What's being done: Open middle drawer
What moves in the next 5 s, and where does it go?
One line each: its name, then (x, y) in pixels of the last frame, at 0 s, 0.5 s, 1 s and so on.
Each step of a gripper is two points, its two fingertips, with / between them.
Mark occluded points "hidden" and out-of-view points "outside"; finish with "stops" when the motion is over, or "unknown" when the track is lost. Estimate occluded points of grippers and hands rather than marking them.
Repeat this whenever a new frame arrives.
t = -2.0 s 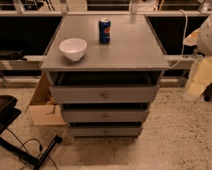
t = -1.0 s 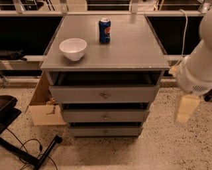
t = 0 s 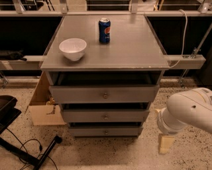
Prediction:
robot gripper: (155, 110)/(162, 153) (152, 111)/(159, 153) (142, 114)/(148, 152) (136, 112)/(141, 148) (131, 111)/(134, 143) (129, 111)/(132, 141) (127, 110)/(130, 138) (126, 109)/(128, 134) (125, 110)/(126, 131) (126, 112)/(126, 127) (127, 116)/(128, 123)

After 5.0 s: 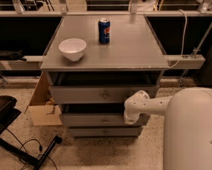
gray drawer with round knob: (105, 116) (105, 117) (105, 118) (106, 119) (105, 120) (105, 120) (105, 120) (105, 120) (105, 120) (105, 120) (106, 122)
robot gripper: (127, 116)/(128, 123) (127, 117)/(128, 123) (128, 118)/(128, 124) (129, 120)/(129, 126) (131, 128)/(132, 133) (138, 137)/(139, 144) (134, 130)/(135, 140) (128, 117)/(132, 141) (125, 114)/(129, 141) (125, 119)/(126, 141) (126, 125)/(127, 140)

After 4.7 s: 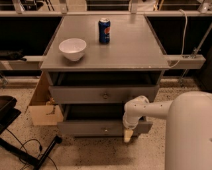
gray drawer with round knob: (105, 120) (106, 123) (106, 124) (106, 125) (106, 125) (106, 126) (106, 127) (106, 128) (106, 129) stops
robot gripper: (125, 121)/(126, 142) (126, 127)/(127, 139) (127, 130)/(128, 139) (127, 131)/(128, 140) (128, 132)/(129, 141) (128, 133)/(129, 142) (129, 134)/(130, 143) (129, 136)/(131, 145) (129, 137)/(131, 147) stops

